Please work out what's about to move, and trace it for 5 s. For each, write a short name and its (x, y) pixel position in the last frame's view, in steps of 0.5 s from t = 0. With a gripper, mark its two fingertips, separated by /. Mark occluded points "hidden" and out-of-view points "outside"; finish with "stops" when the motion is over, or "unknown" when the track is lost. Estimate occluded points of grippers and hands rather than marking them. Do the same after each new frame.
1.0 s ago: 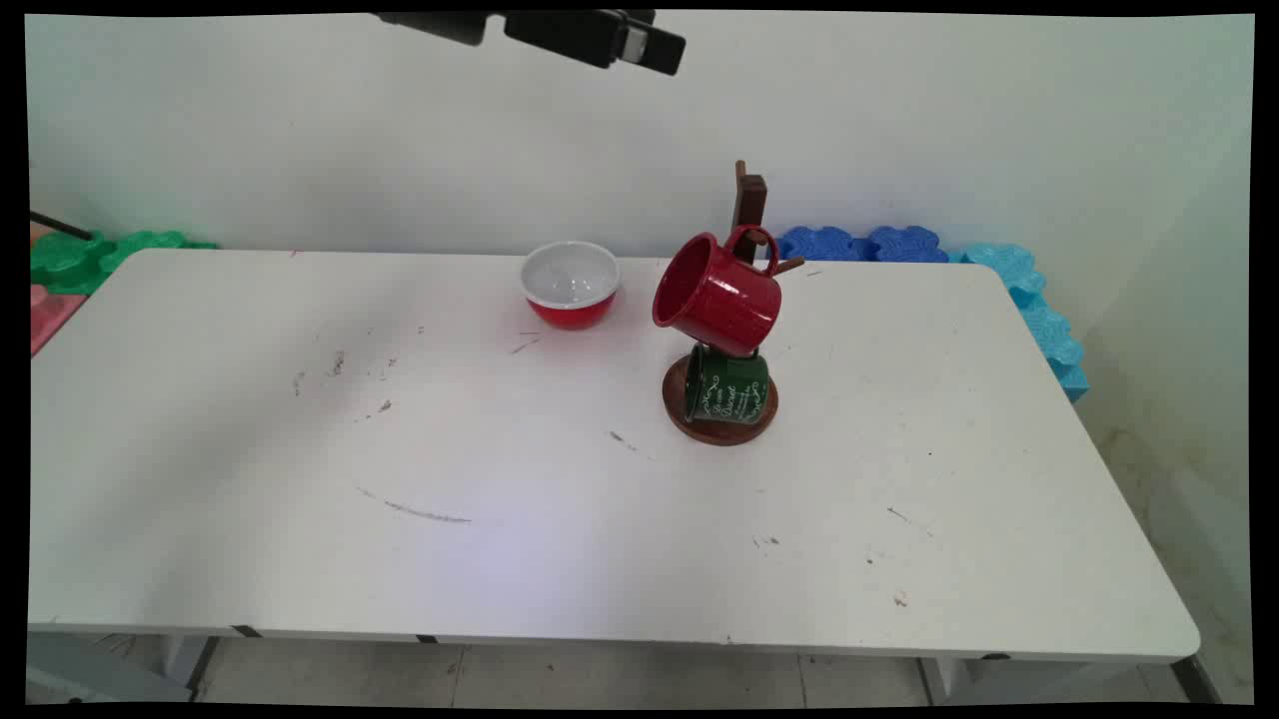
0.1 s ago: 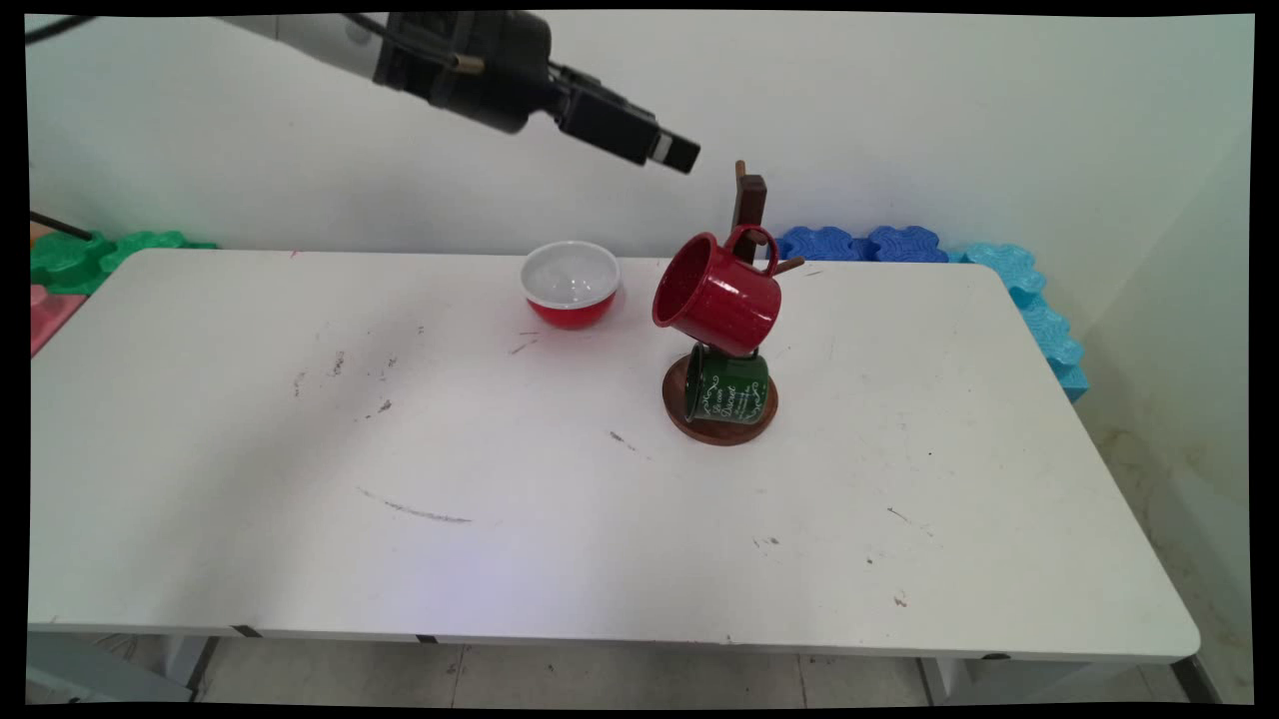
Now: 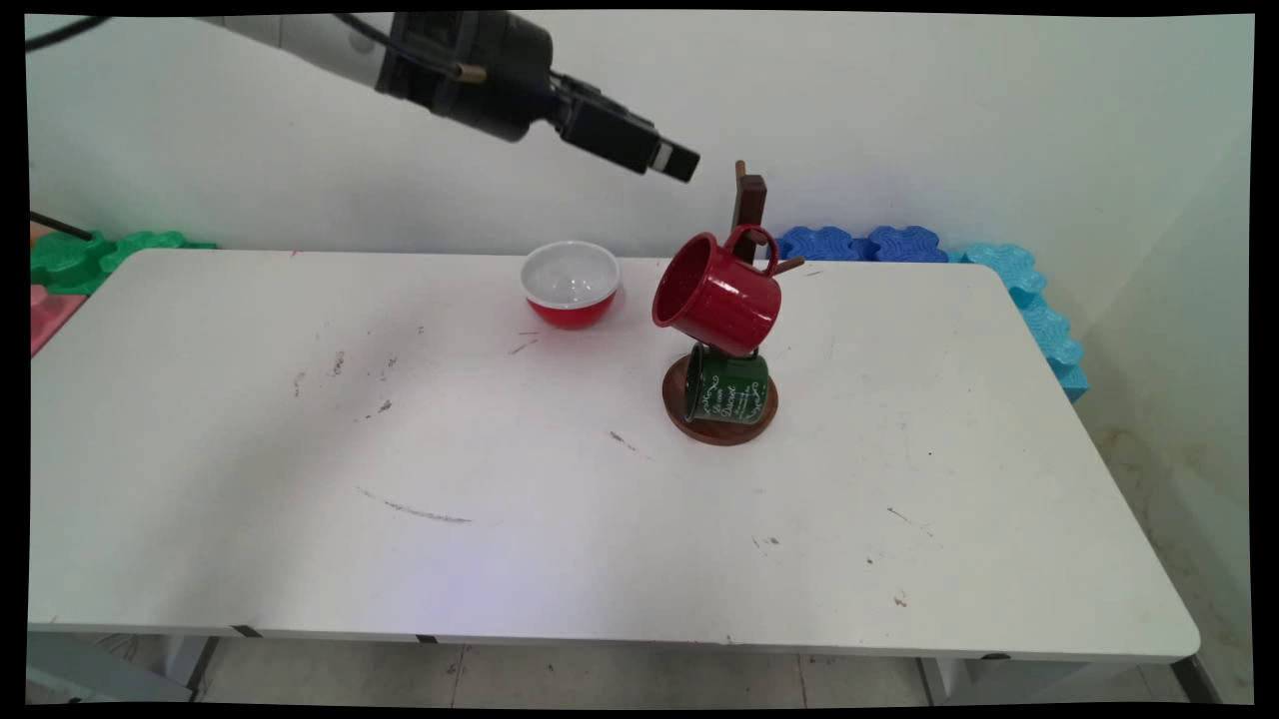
black robot gripper: (693, 170)/(681, 154) (696, 224)/(682, 204) (697, 264)/(683, 240) (709, 280)/(694, 255) (725, 291)/(707, 265) (735, 298)/(718, 272) (740, 302)/(725, 277) (735, 301)/(727, 287) stops

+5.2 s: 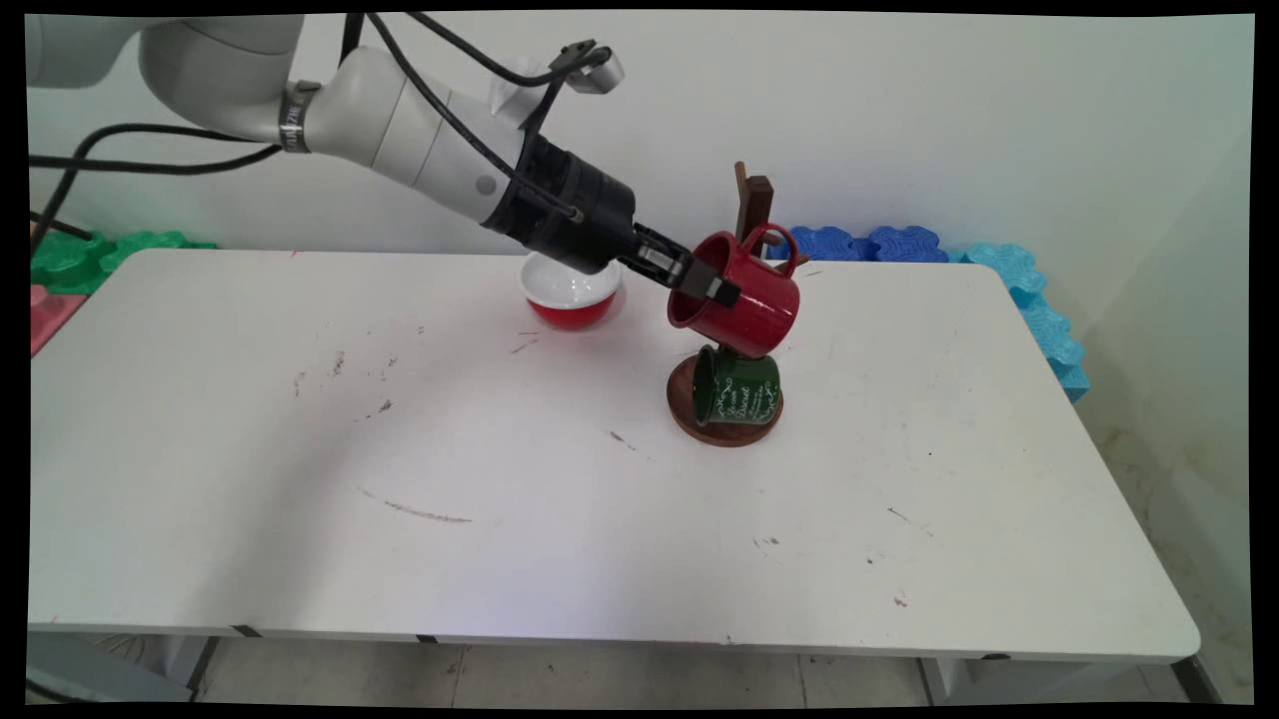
red mug: (737, 290) (742, 288) (750, 291) (757, 303) (741, 319) (697, 331) (643, 342) (587, 347) (556, 348) (544, 349) (533, 349)
black robot gripper: (735, 298)/(731, 290) (742, 294)/(738, 286) (748, 297)/(744, 289) (754, 309)/(750, 301) (736, 327)/(733, 318) (685, 342)/(685, 332) (622, 346)/(624, 336) (562, 347)/(566, 337) (530, 350)/(534, 340) (518, 354)/(523, 344) (507, 358)/(512, 348)

